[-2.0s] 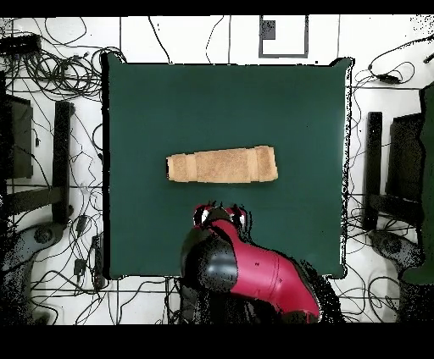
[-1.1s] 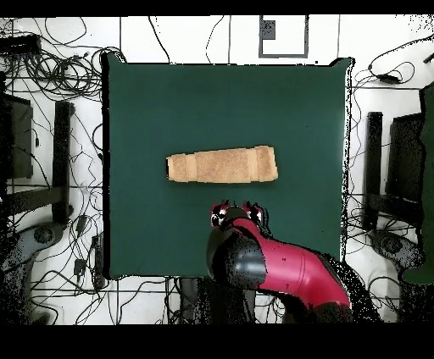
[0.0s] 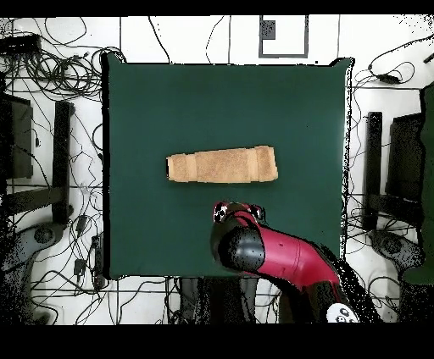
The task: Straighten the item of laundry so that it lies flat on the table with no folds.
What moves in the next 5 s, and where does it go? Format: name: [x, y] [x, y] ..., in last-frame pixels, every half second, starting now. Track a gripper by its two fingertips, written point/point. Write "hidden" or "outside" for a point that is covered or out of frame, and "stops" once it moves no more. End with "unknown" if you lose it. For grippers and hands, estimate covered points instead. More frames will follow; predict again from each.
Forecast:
gripper: [233, 202]/[247, 205] [247, 191]/[259, 199] [254, 185]/[263, 196] [258, 188]/[267, 199] [261, 189]/[268, 199] [258, 190]/[266, 200] [260, 190]/[269, 199] [266, 187]/[277, 194] [263, 181]/[275, 185] [258, 169]/[271, 171] [257, 164]/[270, 166]

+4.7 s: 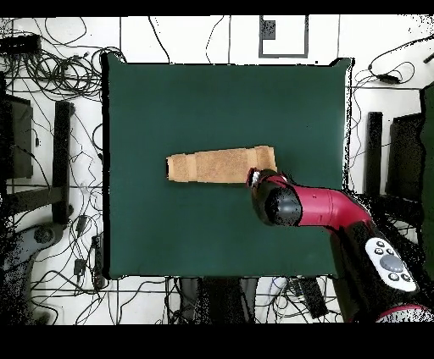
gripper: [259, 170]/[272, 173] [257, 164]/[270, 167] [258, 162]/[271, 164] [262, 159]/[275, 161] [268, 159]/[281, 161] [266, 163]/[279, 166] [263, 164]/[275, 167] [263, 162]/[275, 165] [263, 162]/[275, 165] [262, 160]/[274, 163] [261, 158]/[273, 160]

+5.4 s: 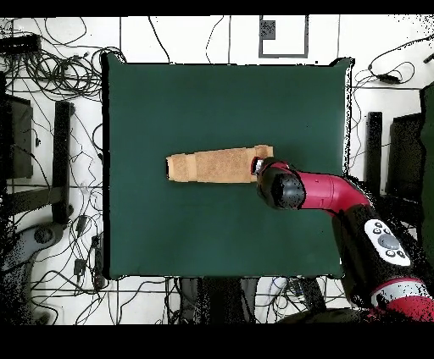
tan towel: [224, 165] [224, 165] [224, 165] [224, 165] [224, 165] [224, 165] [225, 165] [229, 166] [237, 168] [256, 173] [272, 175]
gripper: [260, 158]/[272, 160] [260, 158]/[272, 160] [260, 158]/[272, 160] [260, 158]/[272, 160] [265, 161]/[266, 161] [265, 160]/[265, 160] [267, 160]/[267, 160] [273, 160]/[273, 160] [279, 165]/[279, 165] [298, 173]/[298, 173] [313, 175]/[313, 175]

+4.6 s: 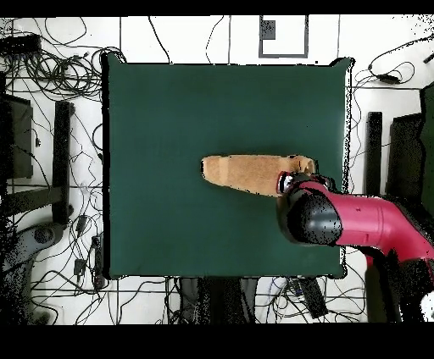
tan towel: [261, 174] [275, 175] [274, 174] [270, 174] [263, 173] [249, 173] [228, 178] [204, 191] [197, 196] [198, 193] [198, 191]
gripper: [302, 174]/[302, 174] [312, 174]/[312, 174] [302, 173]/[302, 173] [297, 171]/[297, 171] [282, 170]/[282, 170] [249, 174]/[249, 174] [213, 182]/[213, 182] [179, 191]/[179, 191] [168, 187]/[169, 187] [164, 174]/[179, 175] [160, 169]/[174, 172]

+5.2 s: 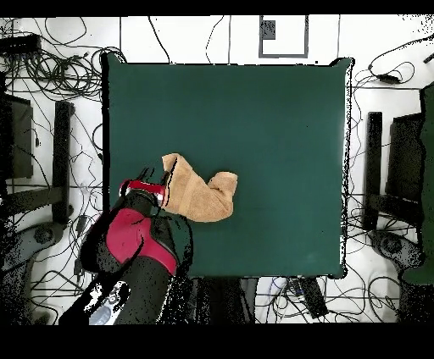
gripper: [155, 166]/[169, 169] [156, 156]/[171, 160] [176, 150]/[190, 155] [193, 144]/[207, 150] [189, 145]/[203, 151] [189, 153]/[201, 161] [180, 161]/[192, 168] [172, 170]/[184, 178] [167, 173]/[179, 180] stops

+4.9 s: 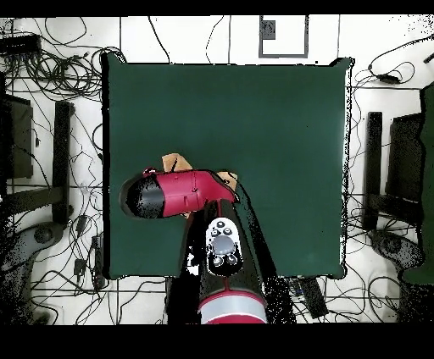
tan towel: [198, 191] [198, 191] [198, 191] [198, 191] [198, 191] [198, 191] [198, 191] [198, 189] [198, 185] [199, 180] [201, 174]
gripper: [167, 174]/[179, 182] [168, 177]/[180, 184] [169, 180]/[180, 186] [169, 183]/[180, 190] [169, 185]/[180, 190] [174, 188]/[174, 188] [174, 189]/[174, 189] [179, 180]/[179, 180] [192, 169]/[192, 169] [194, 165]/[194, 165] [202, 152]/[202, 152]

